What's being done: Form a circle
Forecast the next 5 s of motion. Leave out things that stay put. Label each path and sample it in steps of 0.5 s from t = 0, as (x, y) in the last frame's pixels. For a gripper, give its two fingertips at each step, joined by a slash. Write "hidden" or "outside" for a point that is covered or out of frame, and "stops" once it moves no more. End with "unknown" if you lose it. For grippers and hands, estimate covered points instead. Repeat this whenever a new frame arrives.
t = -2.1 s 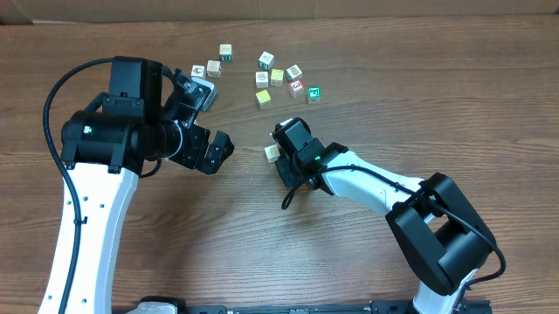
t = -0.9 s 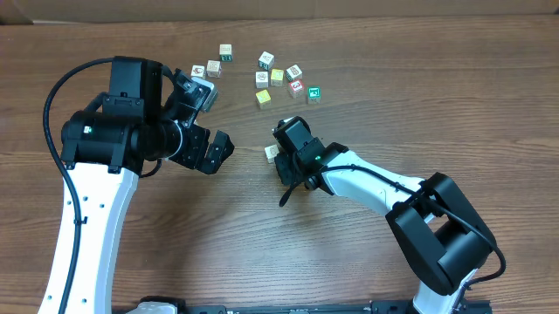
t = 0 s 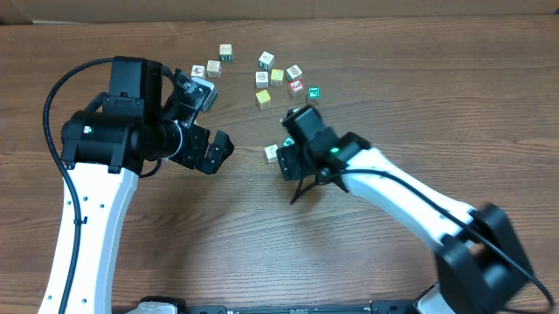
robot's right gripper: (286, 160)/(314, 150) (312, 120)/(341, 114) (303, 92)/(329, 86) (309, 91)/(334, 84) (308, 91)/(331, 84) (307, 95)/(328, 88) (314, 98)/(324, 95) (319, 96)/(327, 94) (332, 103)/(342, 101) (315, 126)/(324, 123) (318, 160)/(326, 157)

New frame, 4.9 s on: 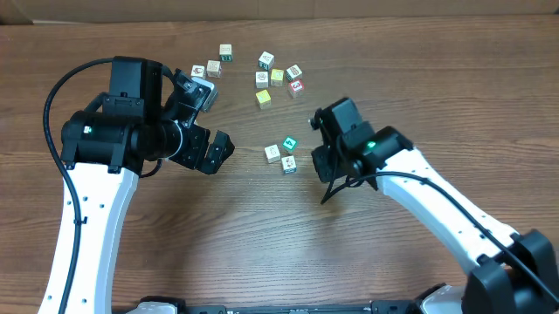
robot's right gripper: (321, 163)/(329, 160) (312, 164)/(320, 160) (316, 149)/(323, 146) (311, 148)/(319, 145) (307, 150)/(314, 148) (300, 147)/(307, 145) (298, 144)/(306, 141) (301, 150)/(308, 147) (299, 158)/(306, 155) (299, 162)/(306, 159) (298, 163)/(305, 160)

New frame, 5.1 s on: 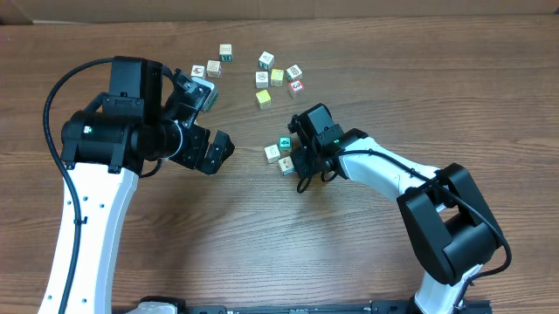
robot's left gripper: (187, 132)/(230, 149) (187, 132)/(230, 149) (187, 132)/(230, 149) (187, 132)/(230, 149) (187, 132)/(230, 149) (187, 132)/(230, 149) (187, 132)/(230, 149) (187, 132)/(230, 149) (193, 119)/(235, 137) (245, 117)/(279, 136) (258, 146)/(258, 147)
robot's right gripper: (298, 163)/(305, 160) (298, 166)/(304, 160) (294, 160)/(298, 154) (296, 165)/(300, 158) (295, 169)/(301, 153) (296, 175)/(303, 155) (300, 187)/(314, 164) (314, 167)/(314, 167) (337, 200)/(337, 200) (346, 208)/(346, 208) (354, 203)/(354, 203)

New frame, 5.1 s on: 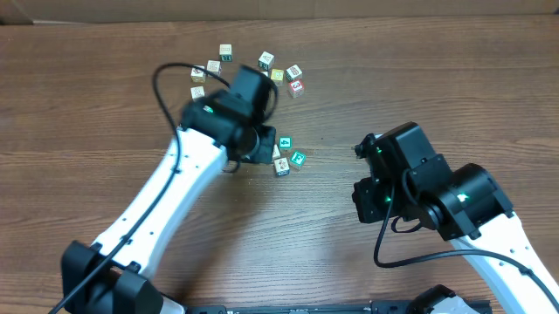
robot's left gripper: (258, 152)/(258, 152) (273, 160)/(274, 160) (280, 162)/(280, 162) (285, 154)/(285, 154) (286, 153)/(286, 153) (286, 155)/(286, 155) (285, 156)/(286, 156) (282, 160)/(283, 160) (281, 162)/(281, 162) (270, 157)/(271, 157) (266, 185)/(266, 185)
robot's right gripper: (357, 199)/(357, 199) (377, 186)/(377, 186) (376, 182)/(376, 182) stops

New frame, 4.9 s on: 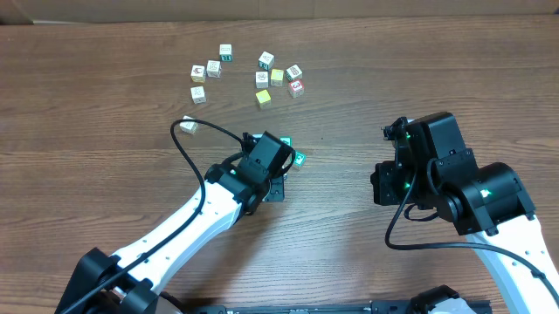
robot's left gripper: (265, 183)/(265, 183) (270, 188)/(270, 188) (272, 184)/(272, 183) (268, 188)/(268, 188) (272, 181)/(272, 181) (273, 180)/(273, 180) (273, 179)/(273, 179) (253, 187)/(253, 187) (260, 124)/(260, 124) (278, 144)/(278, 144) (279, 150)/(279, 150)

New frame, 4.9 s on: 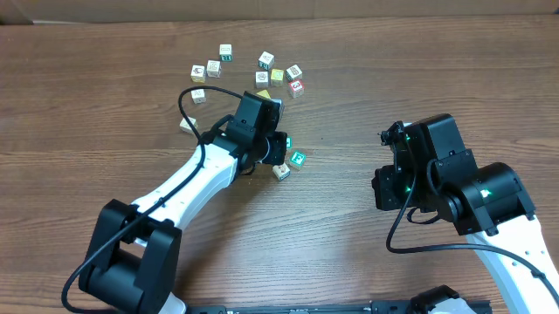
robot's left gripper: (279, 148)/(279, 148) (283, 157)/(283, 157) (280, 155)/(280, 155) (277, 156)/(277, 156) (273, 157)/(274, 157) (271, 159)/(271, 160) (270, 160)/(270, 160) (266, 162)/(266, 162) (263, 162)/(264, 162) (267, 153)/(267, 153) (245, 151)/(245, 151)

